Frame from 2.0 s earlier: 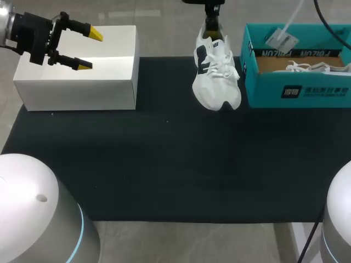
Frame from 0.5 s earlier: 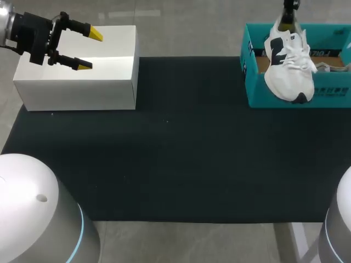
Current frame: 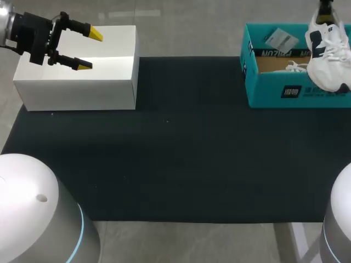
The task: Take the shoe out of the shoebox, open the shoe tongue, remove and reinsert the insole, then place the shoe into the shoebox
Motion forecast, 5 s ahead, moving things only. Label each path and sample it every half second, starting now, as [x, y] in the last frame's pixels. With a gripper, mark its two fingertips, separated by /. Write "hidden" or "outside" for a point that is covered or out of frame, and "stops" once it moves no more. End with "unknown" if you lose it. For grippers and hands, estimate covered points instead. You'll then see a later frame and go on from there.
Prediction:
white sneaker: [330, 51] [331, 46] [333, 40] [328, 35] [320, 20] [313, 8] [309, 13] [306, 29] [305, 39] [305, 45] [305, 52]
right gripper: [325, 27]/[325, 24] [334, 22]/[335, 19] [343, 17]/[346, 15] outside outside outside [347, 16]/[350, 17] [343, 28]/[348, 29] [341, 38]/[346, 39] [341, 44]/[345, 46] [340, 51]/[345, 52]

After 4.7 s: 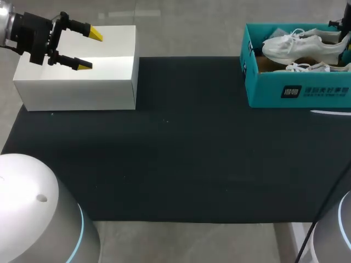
white sneaker: [305, 48] [305, 54] [306, 58] stops
left gripper: [103, 40]/[92, 68] [103, 40]/[92, 68] [103, 40]/[92, 68] [103, 40]/[92, 68] [103, 40]/[92, 68] [103, 40]/[92, 68] [104, 39]/[94, 68] [111, 32]/[102, 66] [113, 29]/[107, 66] [107, 29]/[113, 64] [104, 35]/[123, 61]
right gripper: [341, 47]/[345, 48] [340, 54]/[345, 55] [338, 58]/[348, 62] [333, 48]/[350, 56] [328, 35]/[350, 45] [320, 36]/[347, 46] [312, 46]/[341, 57] [312, 59]/[341, 69] [313, 70]/[343, 80] [314, 76]/[344, 85] [312, 78]/[342, 89]

